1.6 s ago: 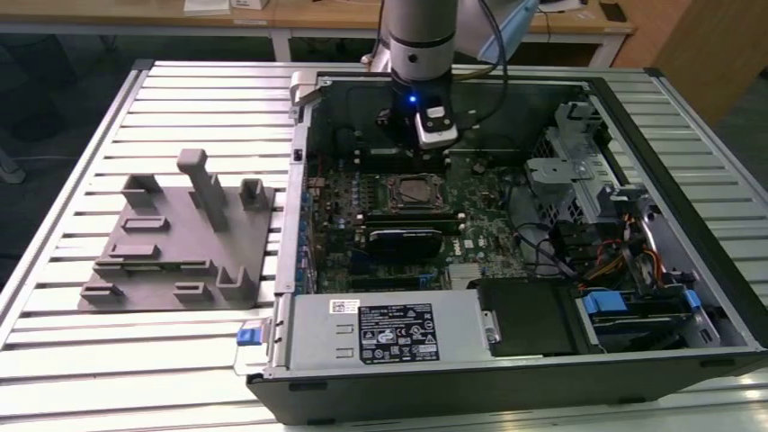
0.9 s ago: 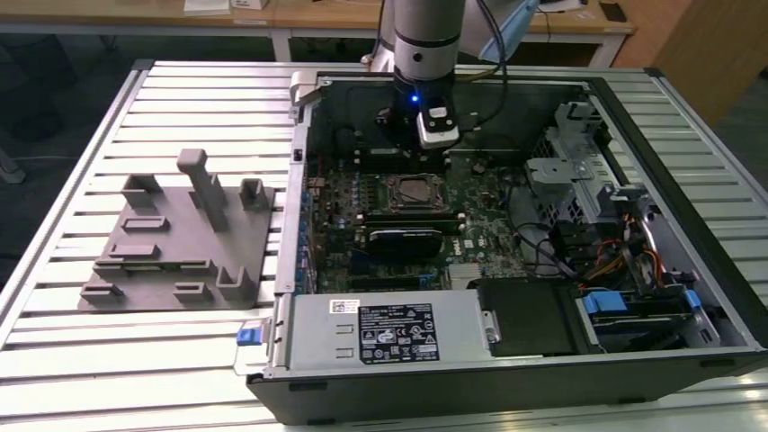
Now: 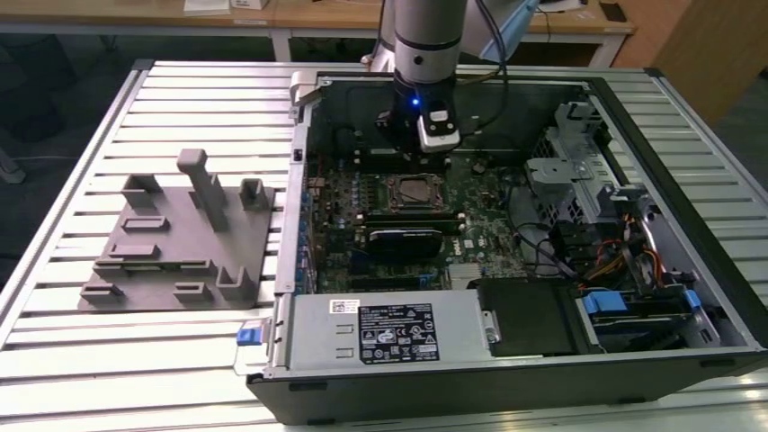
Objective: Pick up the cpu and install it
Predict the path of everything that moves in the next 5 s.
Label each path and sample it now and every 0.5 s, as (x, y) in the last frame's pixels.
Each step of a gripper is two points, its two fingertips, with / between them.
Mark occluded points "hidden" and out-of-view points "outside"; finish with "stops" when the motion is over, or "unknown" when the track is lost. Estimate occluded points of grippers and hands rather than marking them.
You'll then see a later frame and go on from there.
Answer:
gripper: (414, 175)/(413, 175) (415, 181)/(414, 181) (416, 187)/(415, 187) (416, 190)/(416, 190) (417, 192)/(416, 192) (417, 189)/(417, 188) (419, 182)/(418, 181) (420, 176)/(419, 176) stops

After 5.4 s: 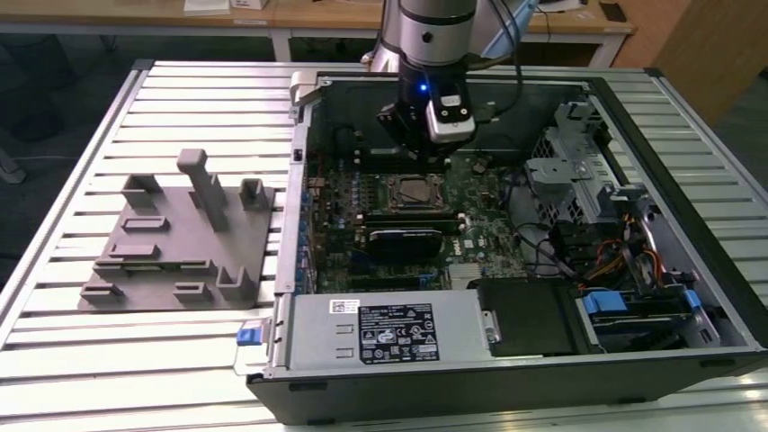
gripper: (420, 177)/(420, 177) (421, 181)/(421, 181) (422, 186)/(421, 185) (422, 189)/(422, 189) (422, 193)/(422, 193) (422, 194)/(422, 194) (422, 196)/(422, 196) (422, 197)/(422, 197) (422, 198)/(422, 198) (421, 201)/(421, 201) (420, 205)/(420, 205)

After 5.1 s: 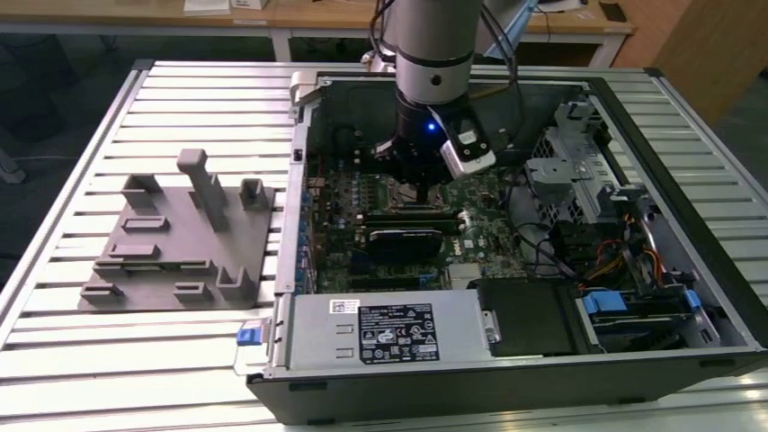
gripper: (420, 205)/(419, 205) (415, 207)/(414, 207) (414, 207)/(413, 207) (413, 208)/(412, 208) (410, 210)/(410, 210) (407, 211)/(406, 211) (406, 210)/(405, 210) (405, 210)/(405, 210) (403, 211)/(403, 211) stops

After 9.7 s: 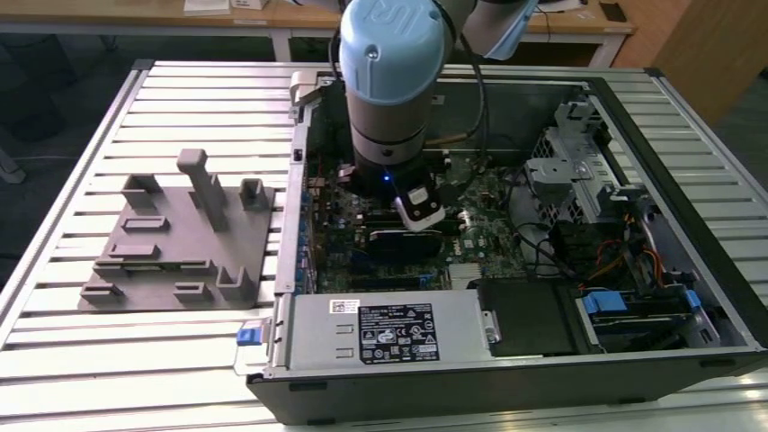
gripper: (385, 211)/(385, 211) (386, 203)/(385, 203) (387, 198)/(386, 198) (387, 201)/(386, 201) (388, 204)/(388, 204) (393, 204)/(393, 204) (399, 204)/(398, 204) (403, 204)/(402, 204) (406, 198)/(405, 198) (412, 194)/(411, 194) (417, 193)/(417, 193)

